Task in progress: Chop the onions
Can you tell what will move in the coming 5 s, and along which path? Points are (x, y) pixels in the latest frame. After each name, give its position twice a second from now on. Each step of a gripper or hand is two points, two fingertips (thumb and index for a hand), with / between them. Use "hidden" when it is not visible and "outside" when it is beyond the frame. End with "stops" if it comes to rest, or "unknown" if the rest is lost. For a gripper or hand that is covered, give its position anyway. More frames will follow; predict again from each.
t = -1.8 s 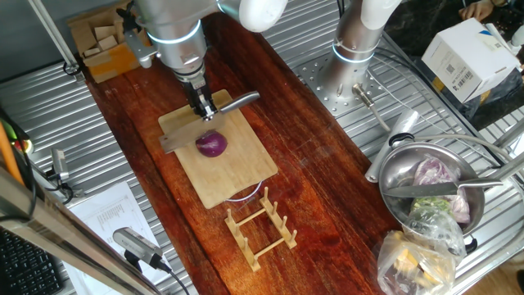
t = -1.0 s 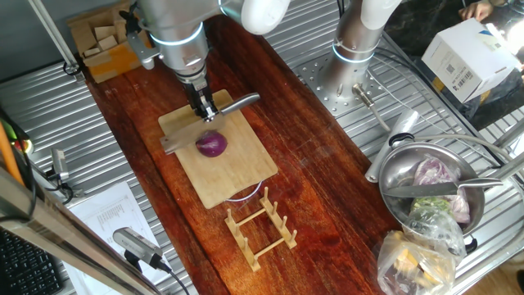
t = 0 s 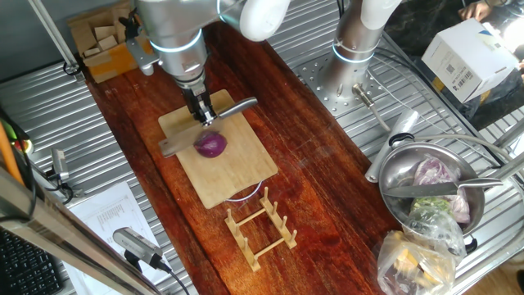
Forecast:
human hand on the left: (476, 19)/(461, 16) (476, 19)/(461, 16) (476, 19)/(461, 16) (476, 19)/(461, 16) (476, 19)/(461, 16) (485, 16)/(471, 13) (499, 11)/(486, 9) outside outside outside outside

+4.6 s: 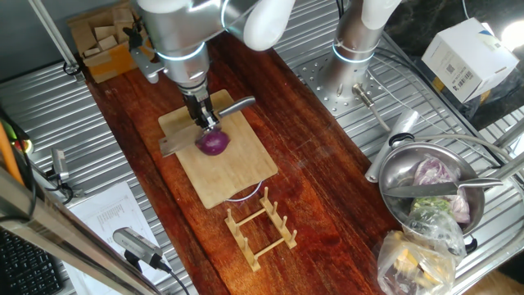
human hand on the left: outside outside outside outside outside outside outside outside outside (507, 18)/(494, 14) (497, 27)/(484, 21)
gripper: (206, 130)/(206, 130) (205, 135)/(205, 135) (207, 133)/(207, 132) (207, 133)/(207, 132) (209, 131)/(208, 131) (211, 129)/(208, 124) (213, 123)/(209, 118) (215, 118)/(211, 113) (216, 115)/(212, 111) stops

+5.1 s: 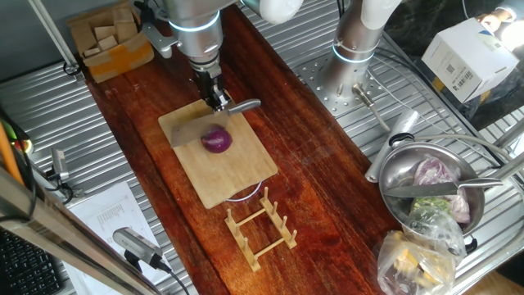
human hand on the left: (494, 29)/(481, 24) (493, 30)/(480, 24) (492, 30)/(480, 24) (494, 33)/(482, 25) (506, 35)/(496, 34) (511, 32)/(502, 34) (509, 29)/(499, 30) (508, 27)/(497, 28) (508, 25)/(496, 25) (505, 15)/(493, 13) (496, 14)/(485, 11)
human hand on the right: outside outside (516, 51)/(519, 64) (514, 51)/(518, 64) (513, 50)/(518, 61) (508, 46)/(516, 56) (504, 41)/(513, 51) (502, 39)/(512, 49) (503, 40)/(512, 49) (507, 43)/(515, 53) (513, 50)/(518, 61)
gripper: (215, 111)/(215, 111) (212, 113)/(212, 112) (206, 117)/(206, 117) (205, 118)/(205, 118) (205, 118)/(205, 118) (205, 119)/(205, 118) (206, 118)/(206, 118) (207, 117)/(207, 117) stops

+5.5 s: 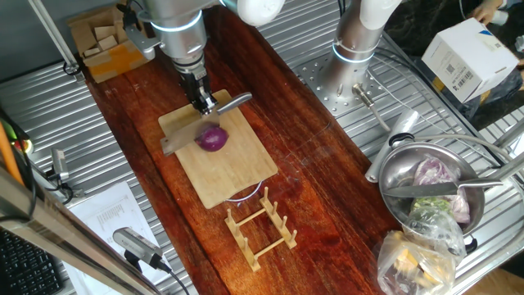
human hand on the left: (485, 23)/(472, 20) (482, 23)/(466, 21) (479, 22)/(459, 22) (479, 24)/(457, 23) (482, 27)/(462, 22) (481, 26)/(458, 22) stops
human hand on the right: (519, 61)/(521, 70) (519, 62)/(521, 76) (519, 64)/(521, 83) (520, 67)/(521, 88) (522, 74)/(520, 89) stops

